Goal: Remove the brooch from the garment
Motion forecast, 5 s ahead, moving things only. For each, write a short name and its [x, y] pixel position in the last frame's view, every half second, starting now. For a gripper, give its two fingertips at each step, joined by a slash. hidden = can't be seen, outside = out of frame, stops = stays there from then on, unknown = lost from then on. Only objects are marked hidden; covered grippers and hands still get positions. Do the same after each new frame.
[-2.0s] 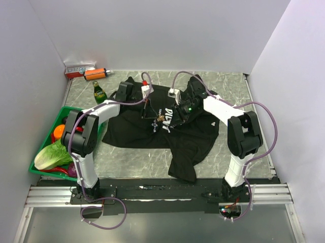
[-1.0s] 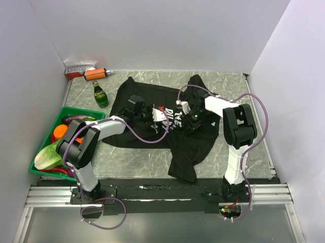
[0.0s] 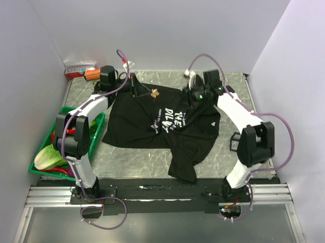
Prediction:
gold leaf-shaped brooch: [155, 93] [157, 92] [158, 87] [159, 86] [159, 86] [160, 86] [160, 86] [161, 90] [162, 96] [163, 103] [164, 113]
robot's left gripper: [151, 91]/[151, 91] [152, 92]/[152, 92] [154, 86]/[154, 86] [156, 84]/[156, 84] [156, 84]/[156, 84] [156, 84]/[156, 84] [157, 85]/[157, 85] [158, 91]/[158, 91] [159, 95]/[159, 95] [159, 103]/[159, 103] [161, 112]/[161, 112]
robot's right gripper: [177, 107]/[179, 105] [159, 103]/[161, 102] [155, 96]/[157, 97] [154, 97]/[156, 97] [154, 97]/[156, 97] [155, 96]/[156, 97] [159, 92]/[161, 94] [160, 98]/[162, 100] [160, 99]/[162, 101] [166, 96]/[167, 97] [169, 104]/[170, 103]

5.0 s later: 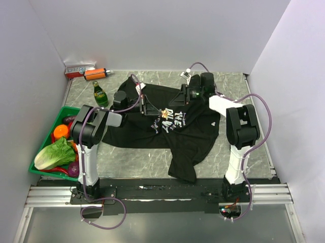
gold leaf-shaped brooch: [165, 113] [164, 113] [164, 112] [164, 111] [164, 111] [165, 110] [169, 107] [167, 106] stops
robot's left gripper: [161, 113]/[161, 113] [162, 113]/[162, 113] [162, 112]/[162, 112] [162, 112]/[162, 112] [162, 111]/[162, 111] [163, 111]/[163, 111] [163, 108]/[163, 108] [163, 108]/[164, 109] [165, 104]/[165, 105] [165, 103]/[165, 103] [162, 104]/[162, 104]
robot's right gripper: [168, 105]/[169, 104] [166, 114]/[167, 112] [164, 116]/[165, 115] [163, 114]/[163, 114] [163, 114]/[163, 114] [164, 113]/[164, 113] [169, 109]/[169, 109] [166, 108]/[166, 108] [164, 108]/[164, 108] [164, 107]/[164, 107] [174, 98]/[175, 99]

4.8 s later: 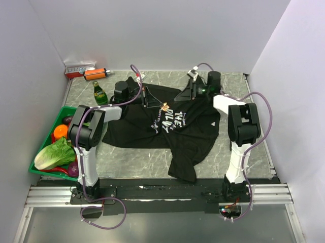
gold leaf-shaped brooch: [165, 107] [164, 105] [163, 104] [162, 103] [162, 103] [163, 102] [163, 101] [162, 98] stops
robot's left gripper: [163, 104]/[163, 104] [162, 102]/[162, 102] [162, 101]/[162, 101] [162, 101]/[162, 101] [161, 100]/[161, 100] [161, 100]/[161, 100] [161, 99]/[161, 99] [160, 96]/[160, 96] stops
robot's right gripper: [174, 100]/[174, 101] [165, 103]/[167, 102] [164, 106]/[165, 105] [163, 105]/[165, 104] [163, 105]/[164, 104] [165, 103]/[166, 104] [168, 102]/[169, 102] [168, 98]/[170, 97] [161, 102]/[163, 100] [160, 99]/[162, 97] [161, 98]/[163, 97]

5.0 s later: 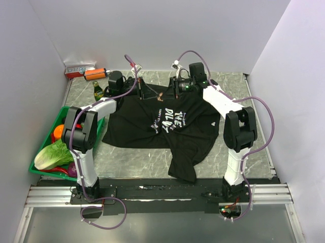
gold leaf-shaped brooch: [160, 97] [161, 97] [161, 97] [161, 97] [160, 98] [160, 98] [161, 99] [172, 96] [172, 97] [188, 87] hidden
robot's left gripper: [159, 95]/[159, 95] [159, 95]/[159, 95] [159, 95]/[159, 95] [159, 95]/[159, 95] [159, 96]/[159, 96] [159, 96]/[159, 96] [157, 93]/[159, 95] [152, 87]/[154, 89] [160, 89]/[162, 93] [153, 86]/[155, 89] [153, 87]/[155, 89]
robot's right gripper: [161, 98]/[163, 97] [162, 98]/[163, 98] [163, 100]/[165, 99] [163, 100]/[165, 99] [164, 98]/[164, 97] [163, 98]/[163, 98] [164, 99]/[164, 99] [175, 96]/[175, 96] [175, 97]/[175, 97] [190, 89]/[190, 89] [209, 81]/[209, 81]

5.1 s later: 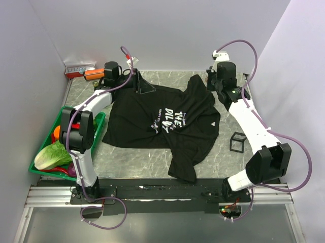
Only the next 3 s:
gold leaf-shaped brooch: hidden [219, 105] [228, 137] hidden hidden hidden hidden
robot's right gripper: [209, 81]/[209, 81] [221, 105]/[221, 105] [236, 141]/[236, 141] [241, 143]/[241, 143] [242, 139]/[242, 139] [241, 141]/[241, 141] [237, 149]/[239, 143]

